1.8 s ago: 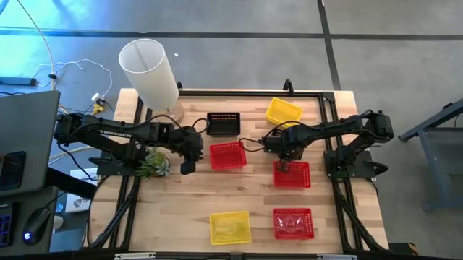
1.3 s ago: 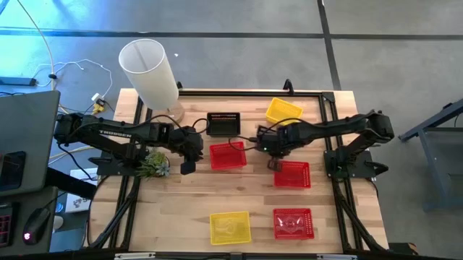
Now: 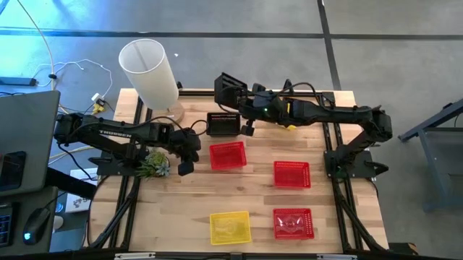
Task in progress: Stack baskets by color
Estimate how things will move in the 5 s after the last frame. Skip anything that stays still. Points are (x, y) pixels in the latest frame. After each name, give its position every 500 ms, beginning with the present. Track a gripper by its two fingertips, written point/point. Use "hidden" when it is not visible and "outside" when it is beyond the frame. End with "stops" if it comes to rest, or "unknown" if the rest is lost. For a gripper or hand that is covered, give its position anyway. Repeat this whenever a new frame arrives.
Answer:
black basket: (231, 91) (227, 101) (224, 112) (224, 118) (227, 118) (230, 117) (230, 119) stops
robot's right gripper: (236, 107)/(236, 107) (230, 113)/(230, 113) (225, 126)/(225, 126) (227, 130)/(227, 130) (231, 128)/(231, 128) (234, 127)/(234, 127) (234, 130)/(234, 126) (238, 142)/(238, 138) (236, 150)/(236, 146) (236, 147)/(235, 143) (233, 146)/(232, 142)

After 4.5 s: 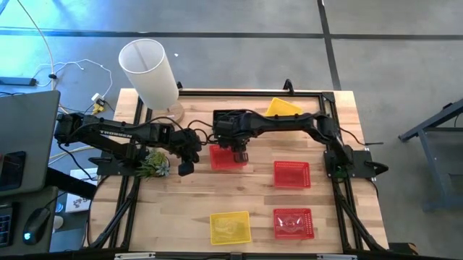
red basket: (228, 155) (228, 155) (228, 155) (231, 156) (238, 157) (246, 154) (263, 147) (283, 154) (292, 164) (294, 171) (292, 171)
robot's right gripper: (236, 147)/(235, 143) (233, 146)/(232, 142) (233, 147)/(232, 144) (238, 147)/(238, 147) (244, 147)/(244, 147) (255, 141)/(255, 141) (270, 134)/(270, 134) (297, 143)/(297, 143) (303, 157)/(303, 157) (301, 161)/(301, 161) (300, 162)/(300, 160)

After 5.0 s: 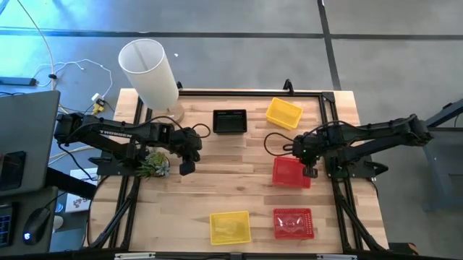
yellow basket: (230, 227) (230, 227) (230, 227) (230, 227) (230, 227) (230, 227) (230, 227) (230, 227) (230, 220) (237, 198) (243, 167)
robot's left gripper: (199, 156)/(199, 159) (199, 155)/(200, 161) (210, 164)/(210, 170) (215, 175)/(214, 183) (219, 191)/(218, 199) (225, 199)/(224, 207) (223, 209)/(222, 217) (223, 208)/(222, 215) (224, 206)/(224, 207) (231, 187)/(231, 187) (237, 153)/(237, 153)
robot's right gripper: (300, 162)/(300, 160) (296, 160)/(298, 156) (293, 150)/(295, 146) (293, 149)/(295, 145) (293, 148)/(295, 144) (292, 147)/(295, 143) (292, 147)/(294, 143) (291, 147)/(294, 143) (291, 146)/(294, 142) (292, 138)/(295, 135) (287, 130)/(291, 126)

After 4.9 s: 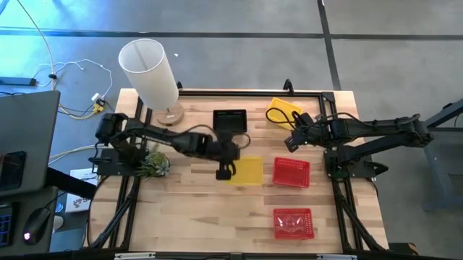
yellow basket: (244, 170) (242, 153) (236, 149) (236, 148) (236, 148) (236, 149) (235, 149) (240, 153) (241, 152) (243, 151) (245, 148)
robot's left gripper: (237, 159)/(237, 159) (237, 138)/(237, 138) (231, 136)/(231, 136) (228, 134)/(228, 134) (229, 137)/(229, 137) (228, 138)/(228, 138) (228, 139)/(228, 139) (234, 141)/(234, 141) (234, 139)/(234, 141) (233, 135)/(233, 142) (227, 130)/(226, 136)
robot's right gripper: (291, 131)/(295, 128) (270, 122)/(273, 118) (255, 121)/(257, 115) (246, 135)/(247, 130) (243, 140)/(243, 136) (243, 138)/(244, 136) (243, 143)/(244, 137) (246, 141)/(246, 139) (246, 140)/(246, 140) (250, 140)/(250, 140) (257, 140)/(257, 140)

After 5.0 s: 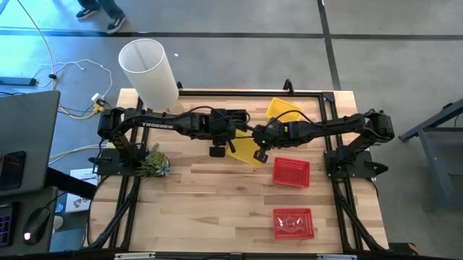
yellow basket: (245, 148) (255, 138) (264, 128) (272, 120) (277, 114) (283, 108) (284, 108) stops
robot's left gripper: (227, 130)/(226, 136) (220, 127)/(220, 133) (214, 129)/(215, 135) (208, 132)/(208, 138) stops
robot's right gripper: (257, 140)/(257, 140) (260, 142)/(260, 142) (274, 132)/(274, 132) (289, 111)/(289, 111) (293, 102)/(293, 102) (291, 101)/(291, 101) (293, 103)/(293, 103) (294, 104)/(294, 104) (294, 106)/(295, 104) (294, 107)/(297, 103) (289, 121)/(292, 117)

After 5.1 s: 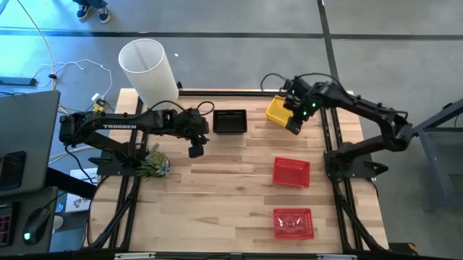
red basket: (293, 223) (293, 223) (293, 223) (293, 223) (292, 223) (290, 224) (289, 224) (291, 212) (296, 186) (298, 169) (298, 167)
robot's right gripper: (288, 126)/(290, 122) (284, 152)/(285, 146) (286, 174)/(288, 168) (289, 195)/(290, 189) (288, 211)/(290, 204) (287, 213)/(288, 207) (288, 212)/(289, 211) (289, 201)/(289, 201) (296, 171)/(296, 171) (297, 152)/(297, 152) (294, 156)/(294, 156)

